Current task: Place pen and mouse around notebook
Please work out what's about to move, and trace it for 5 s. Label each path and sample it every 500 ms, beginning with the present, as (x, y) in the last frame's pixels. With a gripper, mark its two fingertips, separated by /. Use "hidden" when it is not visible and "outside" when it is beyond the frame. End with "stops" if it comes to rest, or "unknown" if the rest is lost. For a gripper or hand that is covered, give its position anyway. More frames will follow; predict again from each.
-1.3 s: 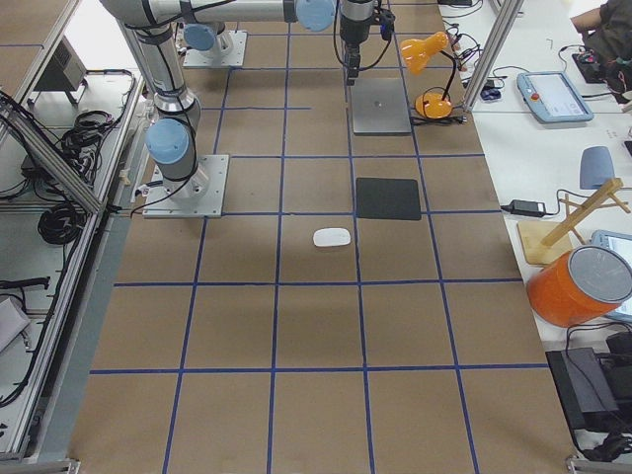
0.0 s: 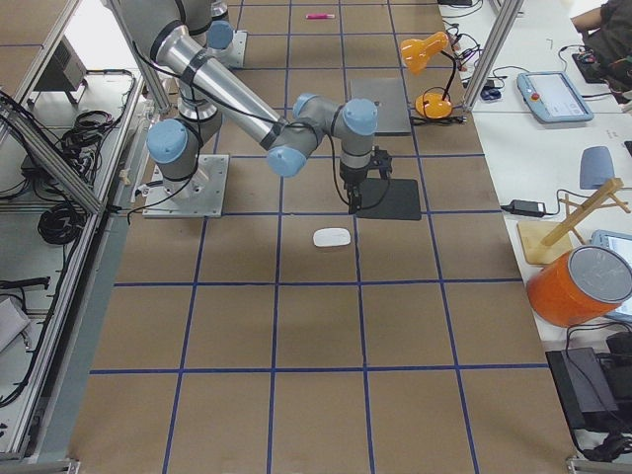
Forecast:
white computer mouse: (332, 237) (332, 237) (332, 237) (350, 219) (374, 197) (382, 196) (391, 195) (396, 195) stops
pink pen: (320, 17) (320, 17) (320, 17) (320, 17) (322, 17) (330, 16) (339, 16) (344, 16) hidden hidden (335, 95)
left gripper: outside outside (326, 17)/(326, 8) (323, 19)/(323, 11) (321, 22)/(322, 14) (329, 21)/(330, 14) (337, 20)/(339, 14) (346, 24)/(350, 20) (351, 42)/(357, 40) (341, 70)/(348, 70) (331, 94)/(340, 95)
right gripper: (353, 213)/(353, 201) (341, 239)/(341, 226) (337, 247)/(337, 233) (355, 227)/(355, 215) (379, 204)/(378, 193) (388, 201)/(387, 189) (397, 198)/(396, 186) (399, 179)/(398, 167) (386, 141)/(386, 129) (369, 112)/(369, 101) (355, 89)/(355, 78)

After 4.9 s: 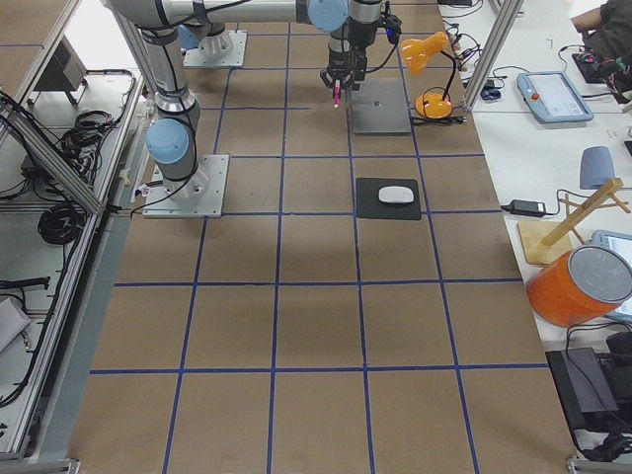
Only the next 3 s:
pink pen: (337, 94) (328, 100) (321, 106) stops
left gripper: (333, 93)/(341, 94) (324, 98)/(336, 100) (317, 98)/(336, 101) outside outside outside outside

